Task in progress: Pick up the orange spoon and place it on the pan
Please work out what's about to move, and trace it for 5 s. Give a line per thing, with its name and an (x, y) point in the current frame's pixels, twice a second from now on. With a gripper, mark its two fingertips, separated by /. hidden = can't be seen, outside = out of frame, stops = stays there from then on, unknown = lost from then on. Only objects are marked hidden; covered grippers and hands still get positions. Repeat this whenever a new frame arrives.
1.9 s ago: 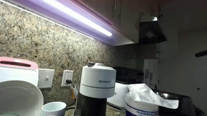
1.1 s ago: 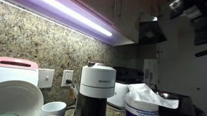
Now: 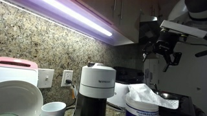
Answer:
gripper: (162, 70)/(144, 61) (203, 79)/(180, 75) outside/(200, 80) outside/(196, 81) (191, 81)/(181, 85) (178, 91)/(174, 95) (174, 97)/(169, 100) (173, 99)/(169, 102) (169, 111)/outside (167, 115)/outside outside

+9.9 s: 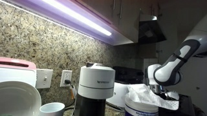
orange spoon: hidden hidden hidden hidden hidden (168, 107) (171, 100) (171, 99) (169, 96) (166, 93) (165, 92)
gripper: outside outside outside outside outside (157, 107)/(157, 108) (159, 101)/(159, 102) (158, 100)/(157, 100) (157, 95)/(155, 95) (162, 93)/(160, 93) (163, 93)/(161, 92)

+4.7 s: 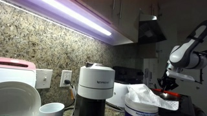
orange spoon: (165, 92) (164, 92) (163, 91) (162, 93) (161, 95) (161, 95) (161, 95) (161, 95) hidden (161, 95) (161, 95)
gripper: (164, 93)/(162, 92) (163, 93)/(161, 92) (163, 92)/(161, 91) (163, 92)/(160, 91) (163, 95)/(157, 92) (166, 94)/(155, 89) (162, 92)/(150, 90) (166, 97)/(155, 99) (173, 96)/(168, 103) (170, 83)/(166, 88) (170, 81)/(166, 85)

